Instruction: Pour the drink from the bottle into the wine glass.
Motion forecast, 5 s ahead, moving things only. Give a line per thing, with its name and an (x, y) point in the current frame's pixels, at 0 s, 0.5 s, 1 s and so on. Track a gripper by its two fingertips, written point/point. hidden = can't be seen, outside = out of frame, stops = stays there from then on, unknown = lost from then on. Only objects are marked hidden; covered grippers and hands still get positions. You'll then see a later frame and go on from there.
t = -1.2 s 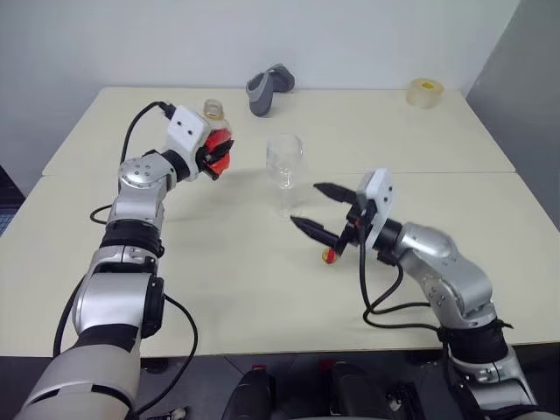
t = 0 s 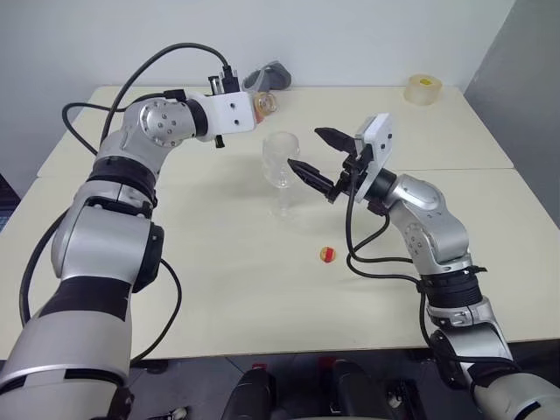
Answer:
plastic bottle of red drink: (236, 108) (233, 102) (231, 99) (232, 95) (230, 90) (228, 91) (227, 90) (227, 89) (227, 86) (234, 94) (220, 113)
left gripper: (238, 89)/(241, 122) (238, 86)/(236, 118) (239, 85)/(232, 117) (241, 83)/(231, 115) (240, 78)/(228, 110) (238, 79)/(226, 112) (237, 79)/(226, 111) (237, 78)/(225, 110) (236, 75)/(224, 107) (233, 77)/(237, 110) (204, 102)/(230, 121)
right gripper: (287, 159)/(314, 129) (286, 158)/(313, 128) (287, 156)/(314, 126) (287, 157)/(314, 125) (286, 157)/(313, 124) (285, 157)/(313, 124) (285, 158)/(312, 125) (286, 158)/(312, 127) (286, 156)/(312, 123) (287, 156)/(313, 123) (284, 178)/(310, 145)

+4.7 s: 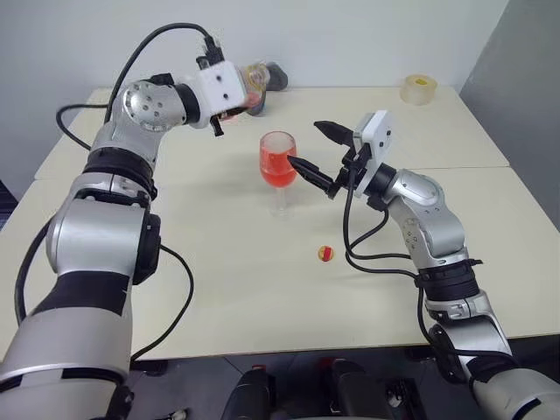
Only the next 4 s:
plastic bottle of red drink: (240, 94) (208, 126) (176, 159) (175, 185) (181, 197) (182, 203) stops
left gripper: (223, 80)/(248, 107) (191, 116)/(219, 131) (158, 153)/(190, 156) (154, 179)/(189, 178) (155, 189)/(199, 189) (151, 203)/(199, 205) (160, 218)/(205, 222) (177, 230)/(222, 235) (190, 238)/(233, 242)
right gripper: (287, 156)/(313, 123) (282, 193)/(307, 159) (278, 230)/(301, 194) (278, 236)/(301, 201) (281, 227)/(306, 194) (279, 223)/(305, 190) (303, 229)/(333, 204) (345, 239)/(381, 228) (363, 244)/(402, 240)

